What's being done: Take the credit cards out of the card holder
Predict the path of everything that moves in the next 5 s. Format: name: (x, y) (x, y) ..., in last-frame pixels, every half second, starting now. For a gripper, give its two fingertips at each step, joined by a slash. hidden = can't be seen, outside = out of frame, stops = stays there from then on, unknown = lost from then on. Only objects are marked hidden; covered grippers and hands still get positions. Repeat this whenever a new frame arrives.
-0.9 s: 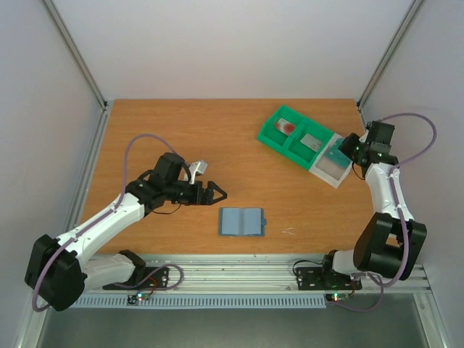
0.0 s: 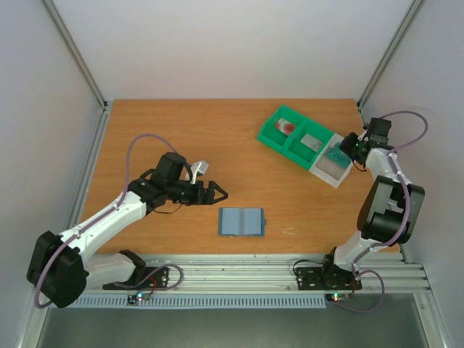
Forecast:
robot's left gripper: (209, 198)/(226, 198) (209, 197)/(226, 198) (209, 197)/(226, 197) (209, 197)/(226, 197) (209, 197)/(226, 197) (208, 199)/(227, 198) (210, 215)/(224, 212) (222, 218)/(233, 214) (224, 221)/(234, 218) (222, 222)/(233, 219) (226, 223)/(231, 221)
robot's right gripper: (344, 145)/(344, 145) (340, 146)/(340, 146) (340, 147)/(340, 147) (341, 146)/(343, 147) (342, 145)/(345, 146) (343, 147)/(349, 149) (314, 135)/(322, 137) (278, 163)/(285, 163) (264, 208)/(270, 207) (259, 219)/(264, 218) (256, 220)/(258, 220)

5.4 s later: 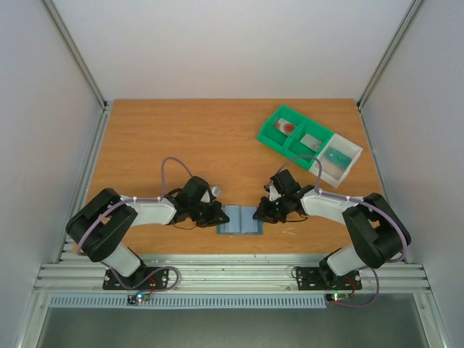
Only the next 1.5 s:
robot's left gripper: (228, 221)/(228, 221) (209, 210)/(225, 208) (180, 178)/(205, 181) (170, 179)/(196, 182)
robot's right gripper: (253, 218)/(255, 218) (255, 204)/(266, 201) (263, 181)/(287, 171) (267, 182)/(291, 171)

